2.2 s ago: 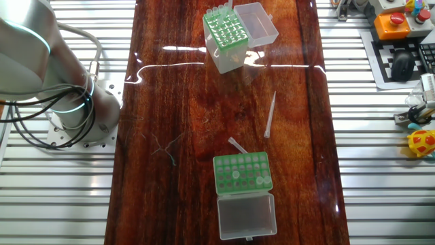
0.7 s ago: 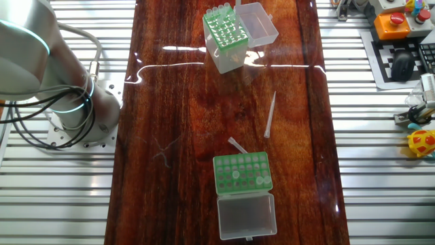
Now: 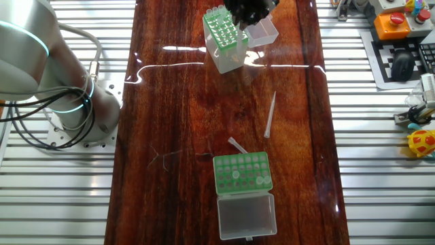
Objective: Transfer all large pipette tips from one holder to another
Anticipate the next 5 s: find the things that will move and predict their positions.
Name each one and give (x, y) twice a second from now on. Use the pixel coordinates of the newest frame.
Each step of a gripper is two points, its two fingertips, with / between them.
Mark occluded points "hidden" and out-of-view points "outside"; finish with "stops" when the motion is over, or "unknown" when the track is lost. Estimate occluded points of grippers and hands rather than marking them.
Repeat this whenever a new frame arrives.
large clear pipette tip: (240, 40) (241, 59) (242, 97) (241, 122) (242, 148) (243, 161) (246, 161) (253, 162) (253, 163) (253, 163) (249, 164)
gripper: (238, 24)/(241, 27) (241, 53)/(244, 56) (241, 96)/(244, 99) (241, 101)/(244, 104) (244, 147)/(247, 151) (244, 149)/(247, 152) (249, 148)/(252, 152) (253, 150)/(256, 153) (253, 152)/(256, 155) (252, 151)/(255, 155) (248, 153)/(251, 156)

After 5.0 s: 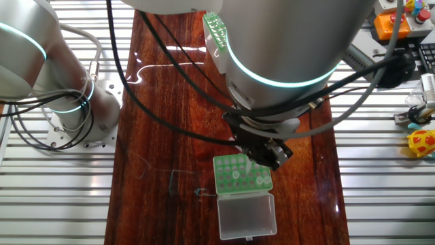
large clear pipette tip: (249, 164) (247, 165) (247, 165) (246, 165) (245, 165) (245, 167) (245, 171) stops
gripper: (249, 152)/(252, 155) (247, 153)/(250, 156) (245, 154)/(248, 157) (246, 154)/(249, 157) (245, 154)/(248, 157) (245, 157)/(248, 160) (245, 161)/(248, 163) (244, 161)/(248, 164) (240, 147)/(259, 166) (243, 140)/(253, 152) (247, 135)/(247, 135)

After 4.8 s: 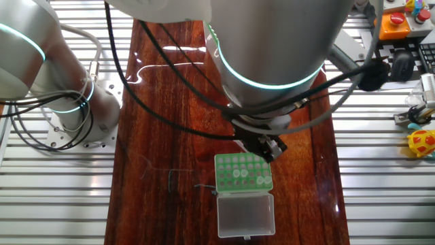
gripper: (248, 145)/(250, 147) (241, 108)/(241, 108) (238, 86)/(238, 86) (231, 59)/(237, 64) (227, 35)/(232, 40) (223, 21)/(230, 27) (219, 3)/(229, 12) (220, 5)/(228, 12) (217, 13)/(227, 22) (216, 16)/(225, 24) (218, 18)/(223, 22)

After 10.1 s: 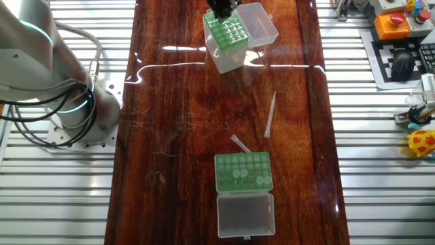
large clear pipette tip: (222, 20) (221, 14) (219, 4) (217, 2) (217, 2) (220, 3) (223, 20) (231, 47) (239, 82) hidden hidden
gripper: (218, 18)/(220, 20) (218, 7)/(220, 9) outside outside outside outside (223, 12)/(226, 14) (227, 31)/(230, 33) (240, 75)/(243, 78) (242, 84)/(248, 91) (250, 121)/(254, 127)

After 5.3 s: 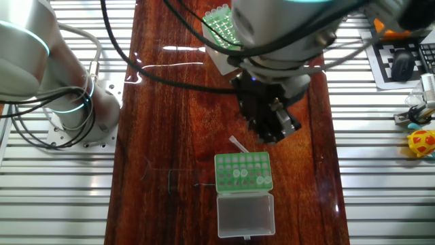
gripper: (254, 129)/(259, 136) (252, 129)/(259, 138) (252, 129)/(259, 137) (253, 129)/(257, 134) (253, 94)/(259, 101) (255, 86)/(256, 87) (248, 67)/(254, 72) (241, 40)/(247, 45) (238, 25)/(244, 29) (242, 9)/(247, 14) (241, 9)/(246, 14)

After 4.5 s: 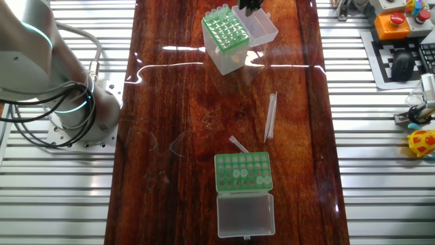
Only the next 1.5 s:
gripper: (242, 9)/(247, 14) (241, 9)/(246, 14) (241, 9)/(245, 13) (233, 14)/(237, 19)

